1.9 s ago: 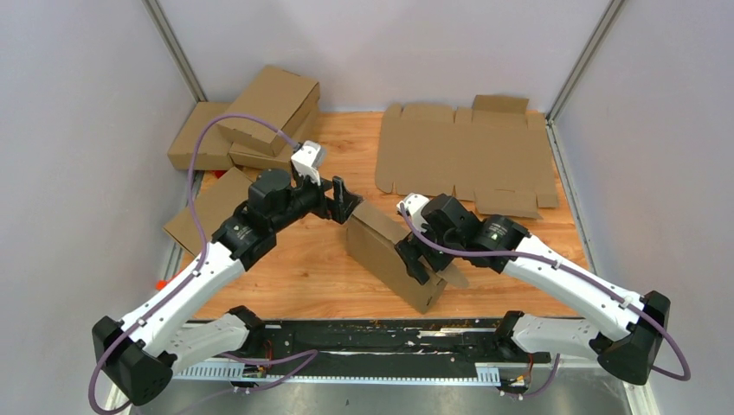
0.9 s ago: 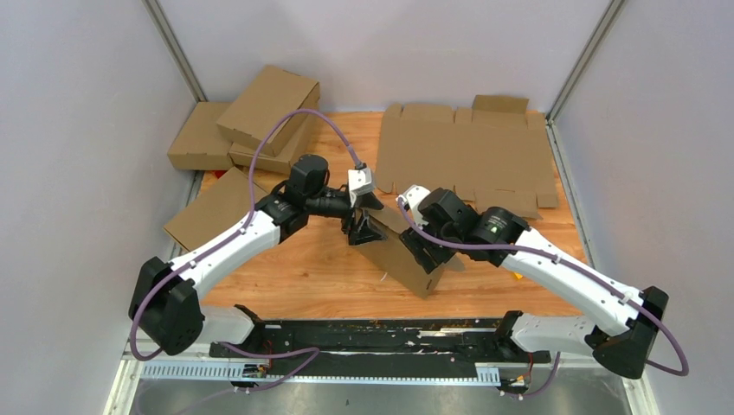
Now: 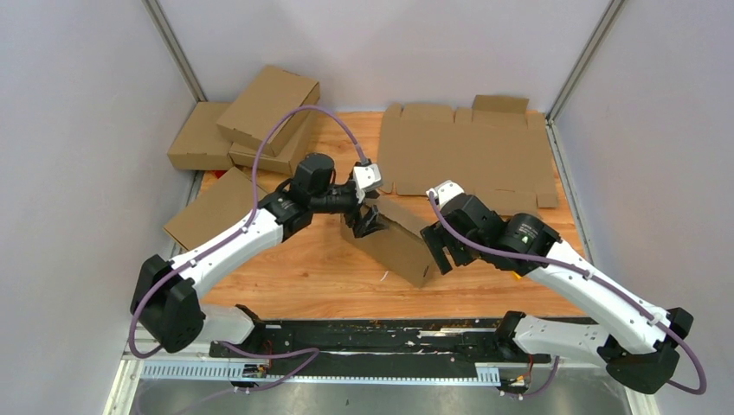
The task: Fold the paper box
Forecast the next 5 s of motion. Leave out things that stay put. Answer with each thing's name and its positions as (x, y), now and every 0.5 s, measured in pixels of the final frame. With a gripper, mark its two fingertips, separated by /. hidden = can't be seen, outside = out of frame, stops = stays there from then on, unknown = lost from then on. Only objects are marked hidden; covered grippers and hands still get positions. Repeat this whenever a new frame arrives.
brown cardboard box: (389, 242) (387, 240) (386, 237) (385, 235) (385, 236) (385, 237) (384, 237) (384, 237) (380, 248) (375, 261) (374, 263)
robot's left gripper: (379, 197)/(388, 225) (362, 187)/(379, 214) (315, 196)/(344, 205) (316, 211)/(342, 222) (324, 214)/(348, 220) (320, 192)/(348, 197) (330, 177)/(358, 182) (337, 183)/(363, 190) (340, 188)/(364, 194) (349, 196)/(368, 205) (373, 214)/(387, 233)
robot's right gripper: (439, 257)/(467, 240) (443, 249)/(463, 235) (440, 250)/(475, 232) (440, 253)/(474, 237) (439, 251)/(472, 234) (437, 250)/(471, 233) (438, 257)/(460, 226) (453, 247)/(460, 230) (448, 231)/(449, 230) (438, 235)/(438, 234) (436, 230)/(436, 229)

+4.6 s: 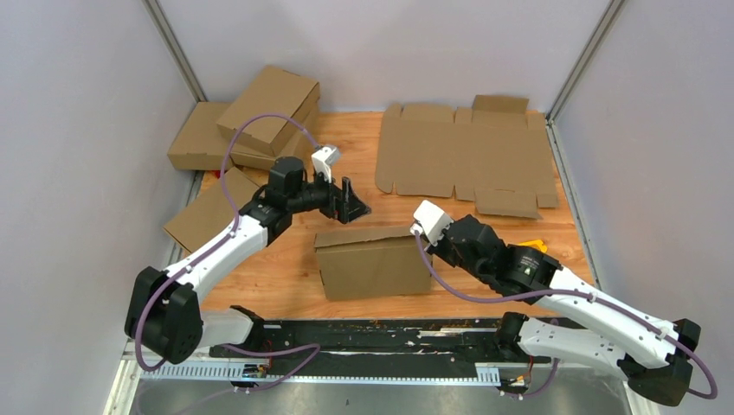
robot's left gripper: (351, 198)/(370, 209) (374, 214)/(388, 234) (371, 215)/(387, 239) (358, 232)/(375, 259) (351, 236)/(365, 258) (359, 239)/(371, 262) (364, 239)/(378, 266) (365, 235)/(382, 267) (360, 232)/(378, 262) (363, 235)/(378, 259) (367, 238)/(380, 260)

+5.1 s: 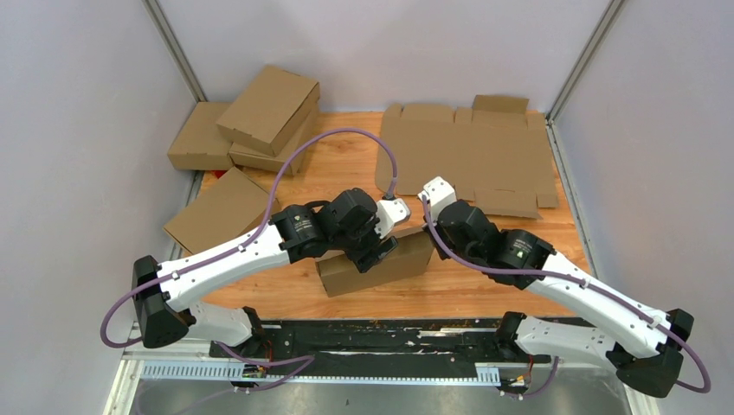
robot's left gripper: (367, 238)/(380, 260) (368, 240)/(380, 260) (371, 239)/(383, 260) (372, 238)/(384, 258) (373, 238)/(386, 258) (374, 238)/(386, 258) (373, 238)/(386, 258) (373, 236)/(386, 256) (368, 233)/(387, 260) (365, 219)/(384, 243) (368, 239)/(368, 239)

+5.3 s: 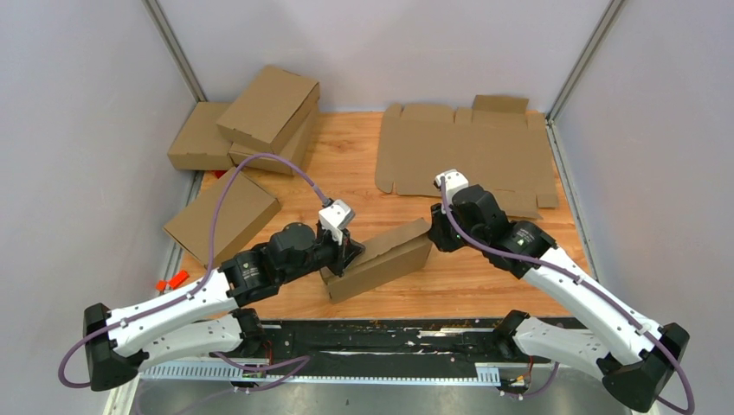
brown cardboard box: (375, 260) (376, 260) (380, 260) (378, 261) (376, 261) (376, 261) (377, 261) (377, 261) (377, 261) (355, 243) (341, 232)
robot's left gripper: (365, 248)/(365, 248) (367, 247)/(367, 247) (370, 247)/(370, 247) (370, 249)/(370, 249) (362, 247)/(362, 247) (331, 265)/(331, 265) (335, 277)/(335, 277) (327, 256)/(353, 273) (354, 252)/(378, 278) (329, 202)/(358, 210) (288, 186)/(321, 186)
robot's right gripper: (429, 235)/(434, 233) (428, 247)/(452, 236) (430, 223)/(432, 222) (430, 229)/(431, 229) (429, 230)/(430, 229) (427, 229)/(428, 228) (426, 226)/(427, 226) (428, 230)/(439, 227) (434, 230)/(469, 221) (435, 229)/(472, 221) (450, 214)/(485, 215)

